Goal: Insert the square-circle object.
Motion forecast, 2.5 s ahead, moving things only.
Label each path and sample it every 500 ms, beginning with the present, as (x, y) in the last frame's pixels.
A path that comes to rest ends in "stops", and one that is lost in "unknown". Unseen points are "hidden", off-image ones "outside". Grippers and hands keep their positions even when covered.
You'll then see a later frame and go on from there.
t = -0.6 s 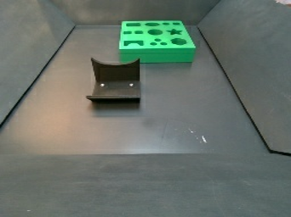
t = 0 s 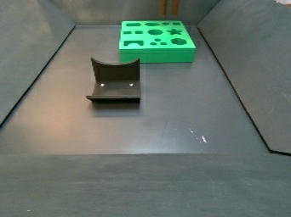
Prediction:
brown square-circle peg: (169, 7) (172, 9) stops

